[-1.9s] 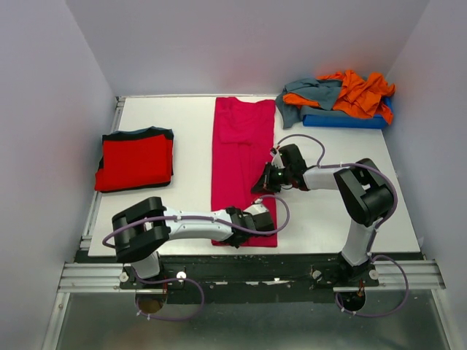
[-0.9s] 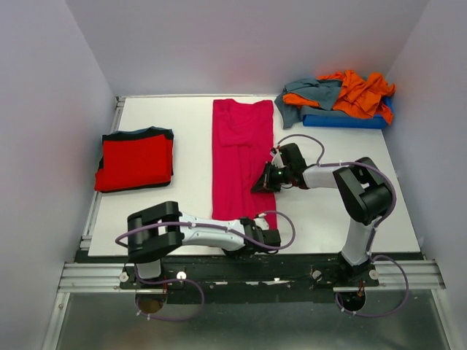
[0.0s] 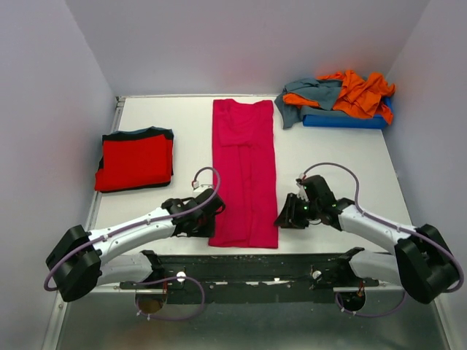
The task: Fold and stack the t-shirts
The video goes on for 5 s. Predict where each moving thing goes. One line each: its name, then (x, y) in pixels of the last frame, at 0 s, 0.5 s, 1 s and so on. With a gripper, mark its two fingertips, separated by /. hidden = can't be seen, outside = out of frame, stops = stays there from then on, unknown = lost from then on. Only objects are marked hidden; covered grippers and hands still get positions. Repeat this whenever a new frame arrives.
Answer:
magenta t-shirt: (244, 174) (244, 174) (244, 174) (245, 175) (246, 167) (245, 152) (245, 149) stops
robot's left gripper: (201, 233)/(212, 233) (208, 235)/(215, 234) (210, 240)/(211, 240) (217, 242)/(217, 242) (220, 206)/(220, 206) (211, 159)/(211, 159) (215, 144)/(215, 144) (205, 146)/(220, 138) (205, 182)/(216, 178) (205, 184)/(216, 180) (207, 186)/(217, 182)
robot's right gripper: (275, 223)/(281, 225) (273, 242)/(278, 243) (278, 244)/(278, 244) (282, 244)/(282, 244) (280, 212)/(280, 212) (271, 155)/(271, 155) (272, 144)/(272, 144) (269, 146)/(280, 152) (278, 182)/(285, 186) (274, 181)/(280, 184) (273, 187)/(273, 187)

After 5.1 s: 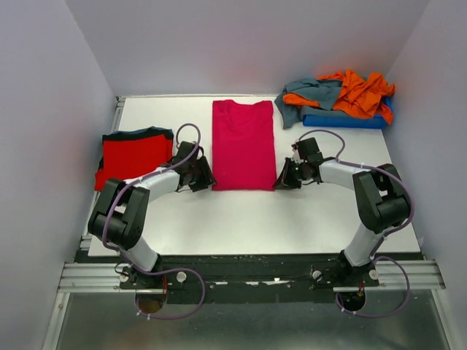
magenta t-shirt: (244, 146) (244, 146) (251, 160) (256, 170) (258, 174) (259, 176) (259, 176) (259, 173) (256, 162) (257, 153) (256, 149)
robot's left gripper: (207, 186)/(217, 183) (215, 186)/(215, 186) (213, 188)/(213, 188) (210, 199)/(217, 198) (219, 219)/(226, 218) (225, 223)/(231, 222) (232, 223)/(232, 223) (228, 217)/(228, 217) (221, 171)/(221, 171) (225, 132)/(225, 132) (219, 127)/(233, 120)
robot's right gripper: (273, 187)/(273, 187) (273, 187)/(273, 187) (279, 193)/(279, 193) (285, 203)/(285, 203) (291, 215)/(291, 215) (294, 220)/(294, 220) (294, 220)/(294, 220) (295, 220)/(295, 220) (293, 175)/(293, 175) (289, 135)/(289, 135) (281, 124)/(291, 131)

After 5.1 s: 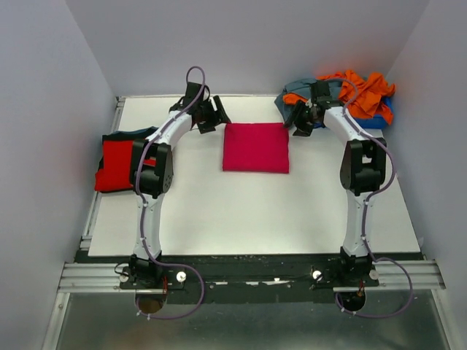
magenta t-shirt: (256, 148) (256, 148) (257, 147) (257, 147) (255, 146) (254, 151) (224, 140) (176, 151) (141, 166) (134, 166) (131, 159)
robot's left gripper: (215, 129)/(230, 122) (216, 132)/(229, 126) (222, 133)/(233, 128) (224, 133)/(233, 128) (229, 128)/(230, 128) (225, 132)/(225, 132) (198, 117)/(198, 117) (133, 130)/(133, 130) (89, 152)/(89, 152) (79, 154)/(79, 154) (80, 144)/(80, 144)
robot's right gripper: (283, 128)/(293, 134) (282, 129)/(293, 135) (283, 132)/(287, 135) (285, 134)/(285, 134) (284, 134)/(284, 134) (283, 133)/(283, 133) (258, 127)/(258, 127) (217, 136)/(217, 136) (173, 148)/(173, 148) (160, 146)/(160, 146) (159, 143)/(159, 143)

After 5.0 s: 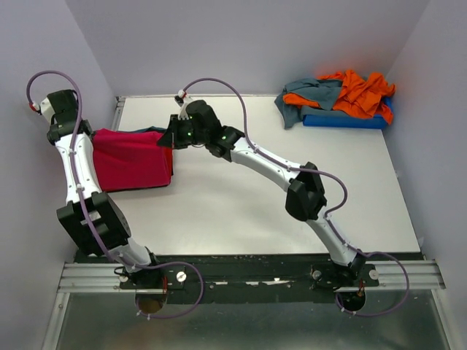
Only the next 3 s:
robot's left gripper: (81, 144)/(81, 144) (90, 141)/(90, 141) (93, 134)/(107, 120) (114, 137)/(127, 123) (165, 148)/(183, 136) (211, 168)/(232, 169) (210, 171)/(231, 177)
robot's right gripper: (159, 143)/(159, 143) (162, 139)/(162, 139) (169, 129)/(182, 131) (195, 133)/(201, 134) (232, 162)/(248, 162) (279, 176)/(298, 175) (292, 181)/(312, 182)

